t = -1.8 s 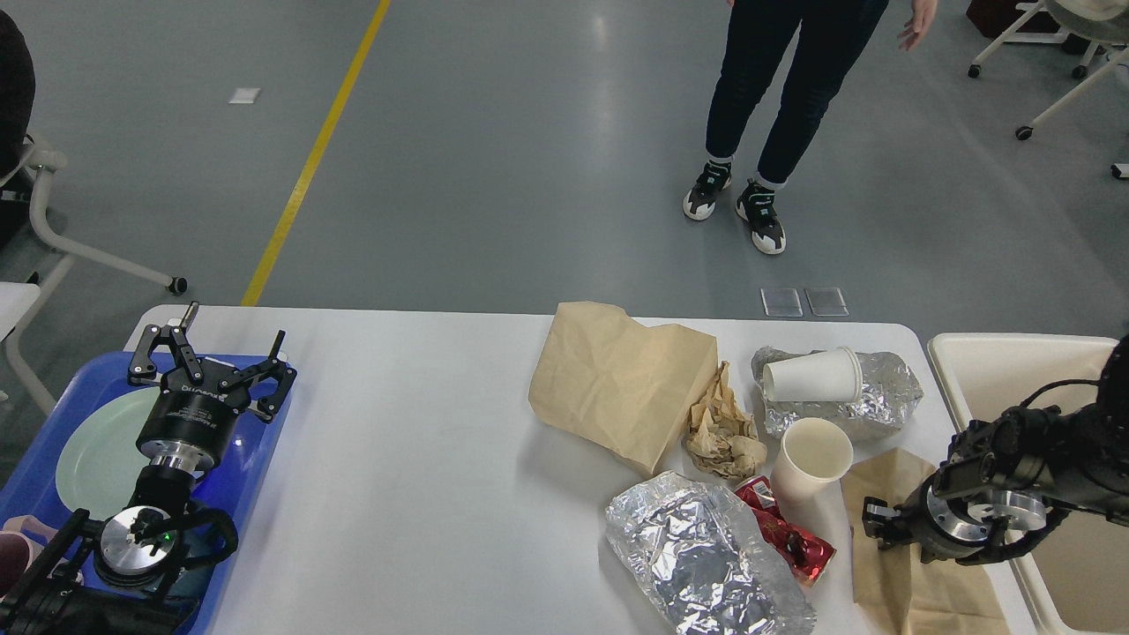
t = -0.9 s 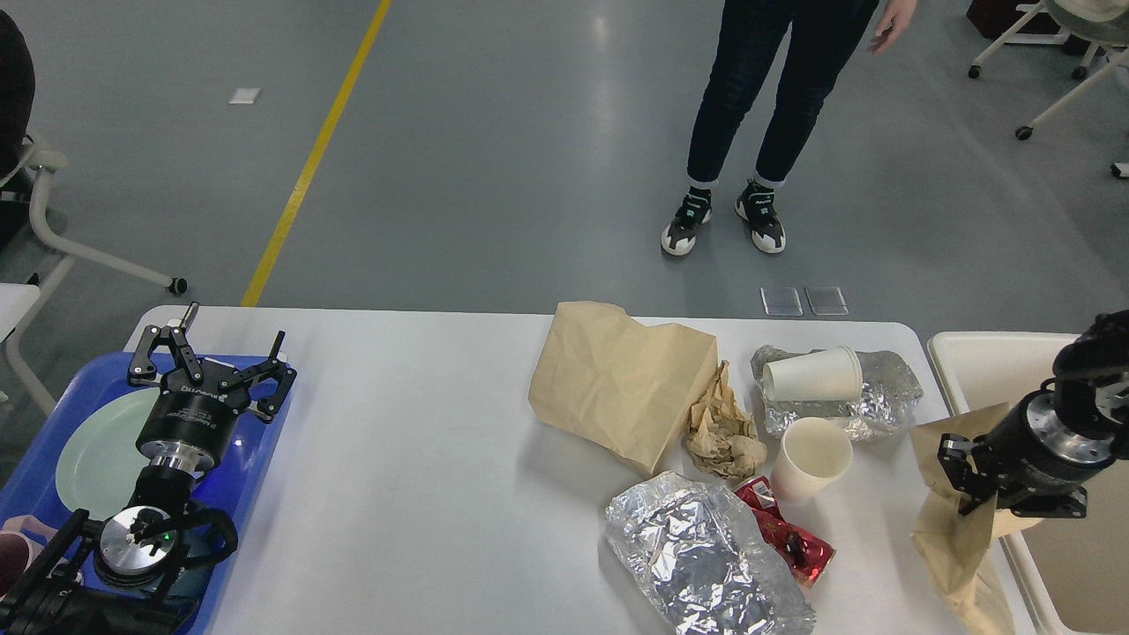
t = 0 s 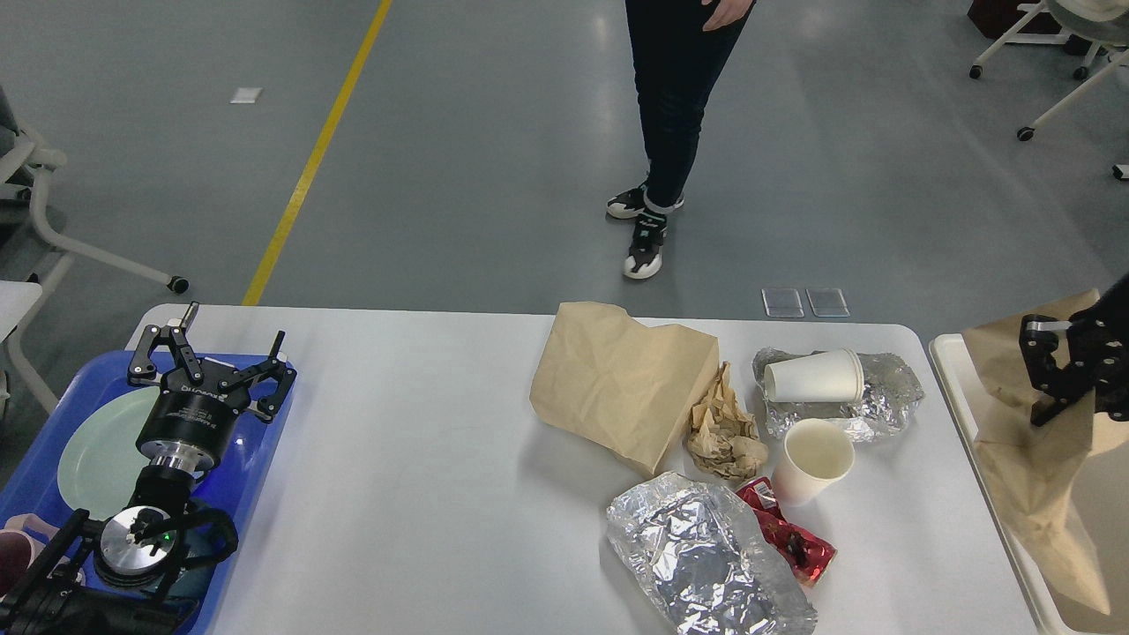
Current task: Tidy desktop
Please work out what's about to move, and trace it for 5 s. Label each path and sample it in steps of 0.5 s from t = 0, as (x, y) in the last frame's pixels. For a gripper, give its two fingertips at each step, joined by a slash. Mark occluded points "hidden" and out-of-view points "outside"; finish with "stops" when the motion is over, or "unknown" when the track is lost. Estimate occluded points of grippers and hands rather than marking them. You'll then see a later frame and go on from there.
flat brown paper bag: (1044, 450) (1098, 415) (1111, 461) (1098, 516) (1080, 533) (1064, 543) (1053, 551) stops
robot's right gripper: (1040, 417)/(1040, 417) outside outside (1125, 502)/(1125, 502) (1073, 508)/outside (1073, 492)/outside (1021, 384)/(1112, 403) (918, 335)/(1022, 337) (850, 369)/(962, 365) (711, 314)/(798, 324) (644, 369)/(712, 386)

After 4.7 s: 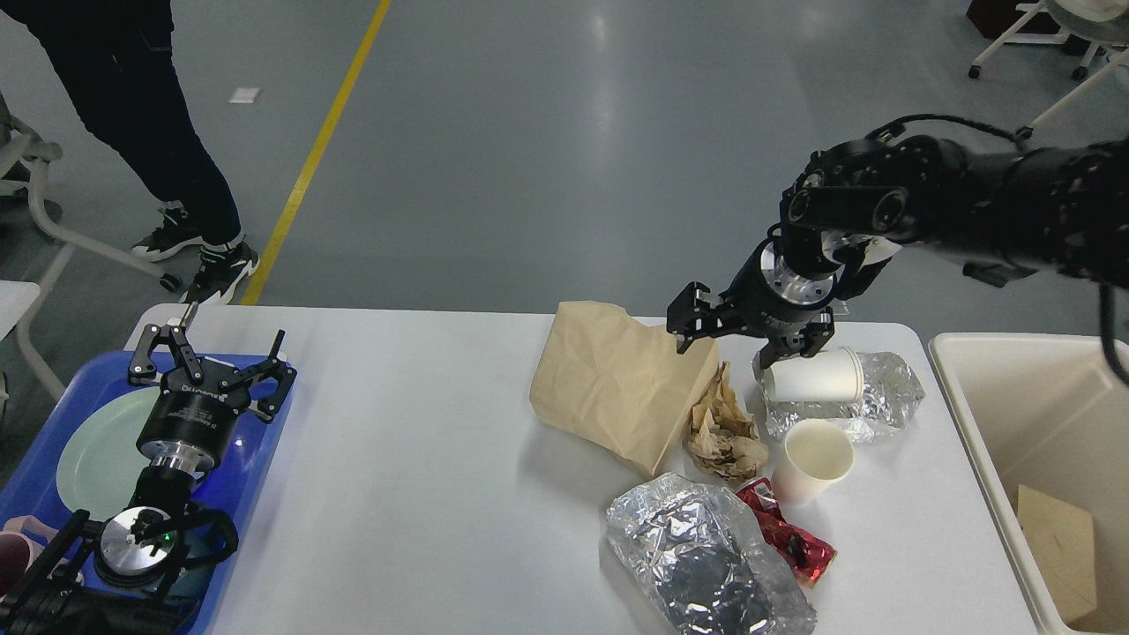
large brown paper bag: (621, 383) (618, 381) (616, 391) (608, 405) (601, 411) (731, 337) (878, 323) (1020, 336) (1084, 397) (1087, 477) (1081, 521)
robot's right gripper: (681, 352)/(757, 364) (638, 383)/(704, 402) (637, 403)/(669, 415) (640, 434)/(640, 434) (634, 428)/(634, 428) (748, 338)/(748, 338) (955, 328)/(955, 328) (1092, 349)/(1092, 349) outside outside outside

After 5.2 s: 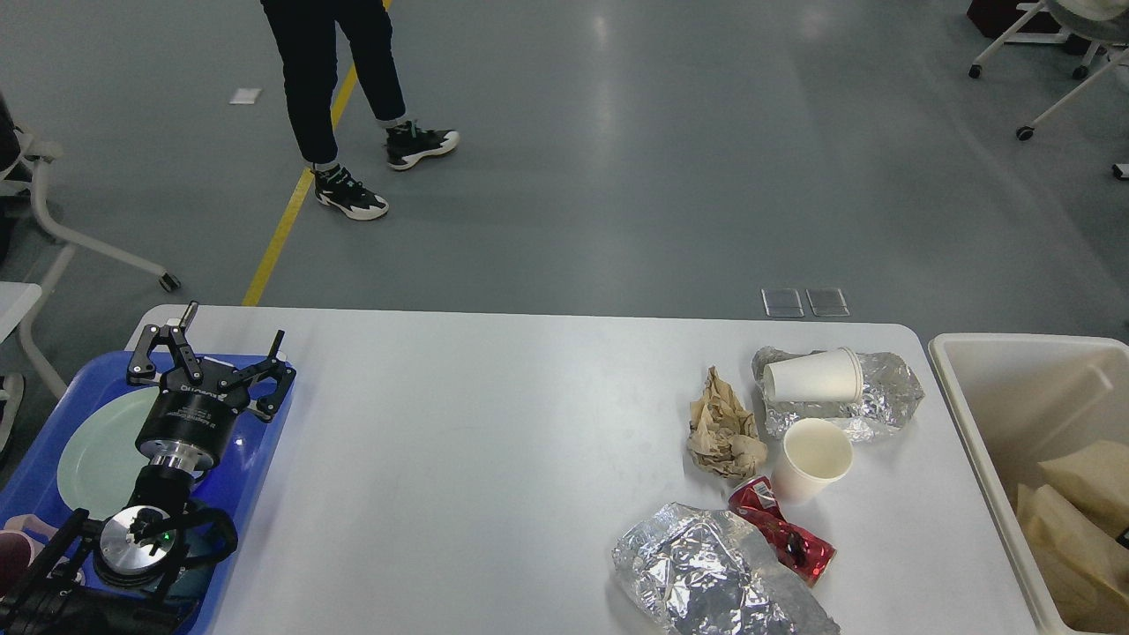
robot's right gripper: (1127, 538)/outside outside (1117, 492)/outside (1100, 406)/outside (931, 366)/(1042, 379) (860, 398)/(977, 402) (835, 426)/(944, 432) (799, 539)/(894, 548) (818, 601)/(901, 602) (688, 592)/(766, 591) (653, 629)/(725, 620)

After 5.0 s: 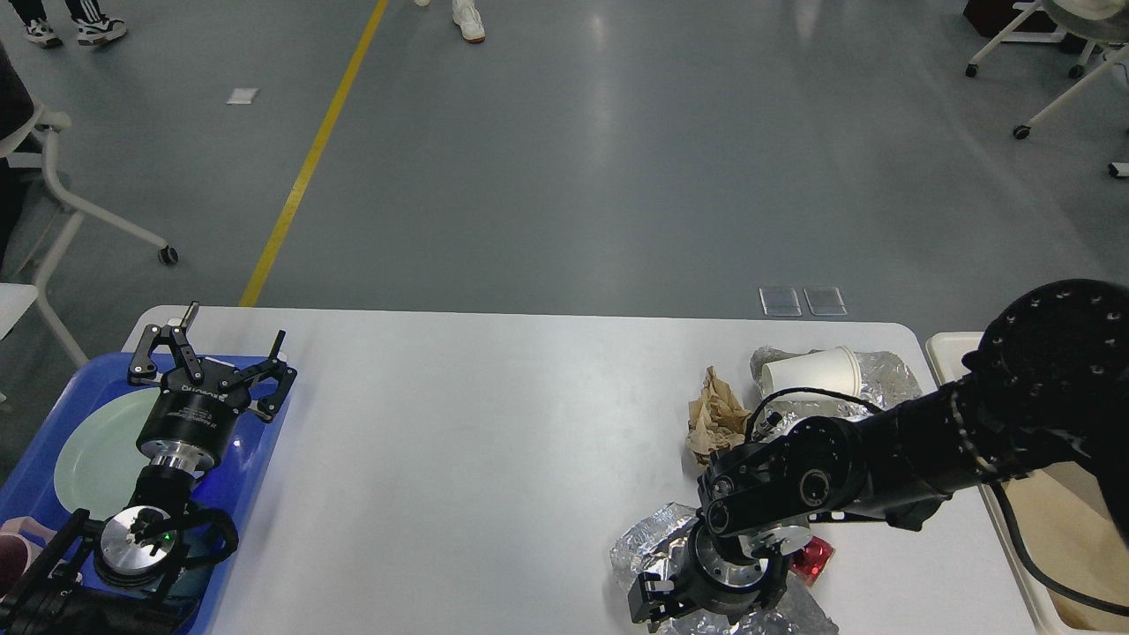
large crumpled foil sheet: (718, 577) (706, 584) (706, 584) (712, 582) (711, 582) (735, 577) (846, 556) (967, 534) (1060, 511) (1084, 474) (1095, 517)
robot's right gripper: (654, 629)/(726, 620) (607, 618)/(679, 611) outside outside (657, 633)/(657, 633) (670, 632)/(670, 632) (734, 590)/(734, 590) (867, 523)/(867, 523) (977, 424)/(977, 424) (1079, 392)/(1079, 392) (1101, 439)/(1101, 439)

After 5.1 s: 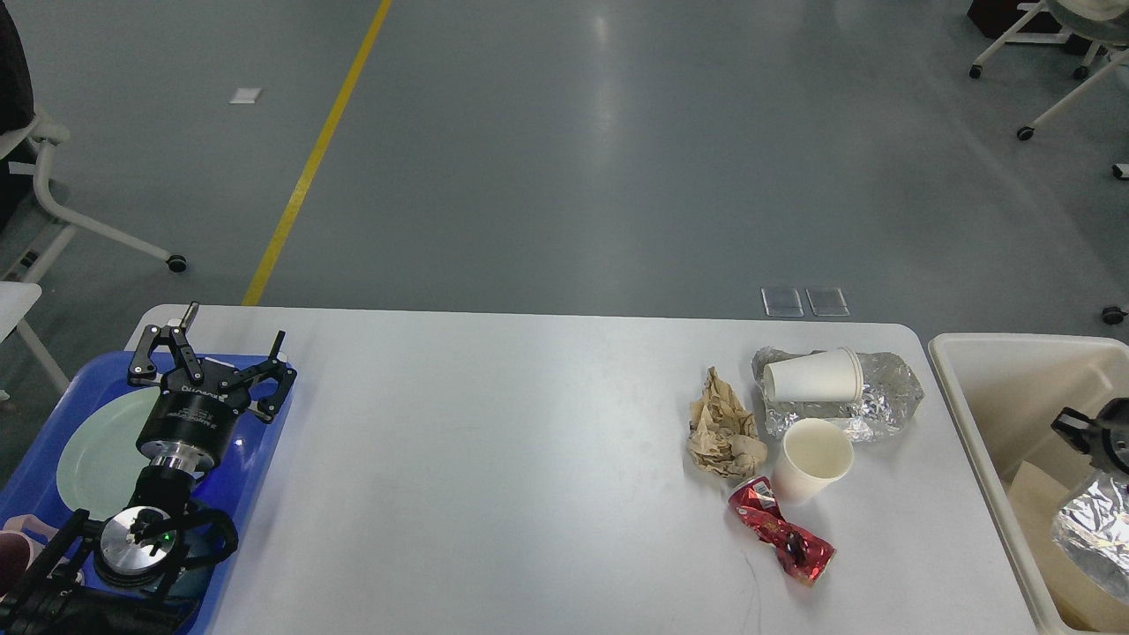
large crumpled foil sheet: (1097, 526) (1084, 542) stops
robot's right gripper: (1101, 460)/(1101, 460) (1068, 497)/(1068, 497) (1038, 461)/(1112, 506) (1024, 424)/(1096, 468) (965, 369)/(1048, 389) (873, 344)/(971, 343) (864, 373)/(973, 384) (865, 361)/(968, 384) (820, 440)/(903, 464) (821, 451)/(892, 477) (838, 478)/(840, 479)

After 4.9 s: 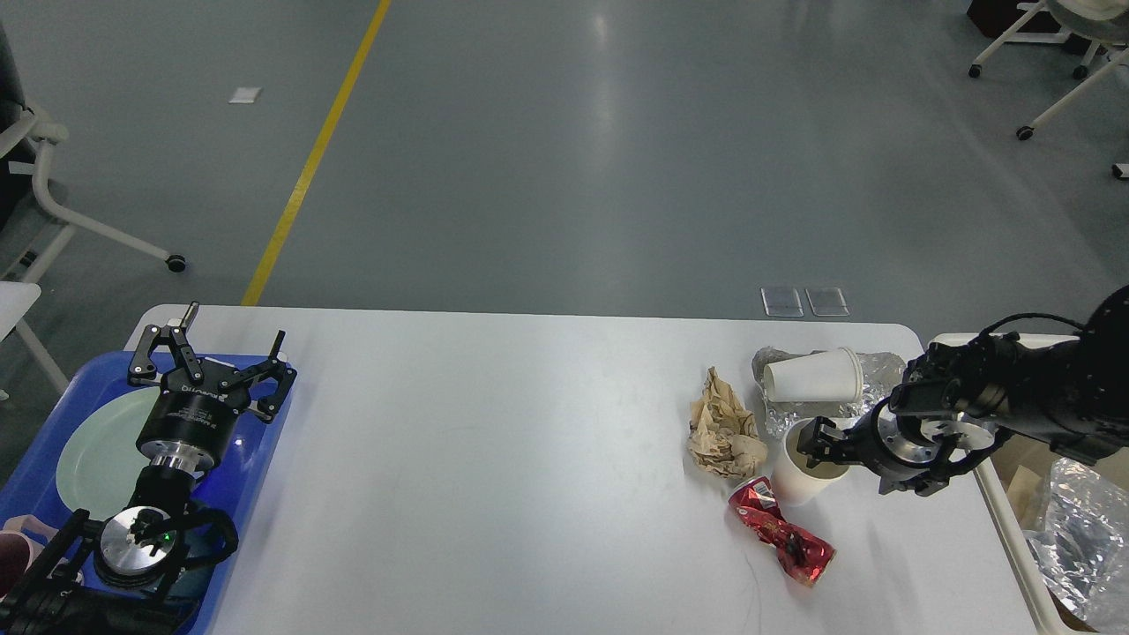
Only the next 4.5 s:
white paper cup: (812, 460) (820, 464) (838, 452) (930, 421) (1028, 409) (1098, 430) (1091, 495) (1083, 561) (1091, 582) (1093, 583)
robot's right gripper: (826, 472)/(857, 483) (839, 478)/(839, 478) (857, 466)/(857, 466) (946, 423)/(946, 423) (1035, 423)/(1035, 423) outside (1119, 546)/(1119, 546) (1092, 520)/outside (1062, 483)/outside (987, 374)/(1076, 394)

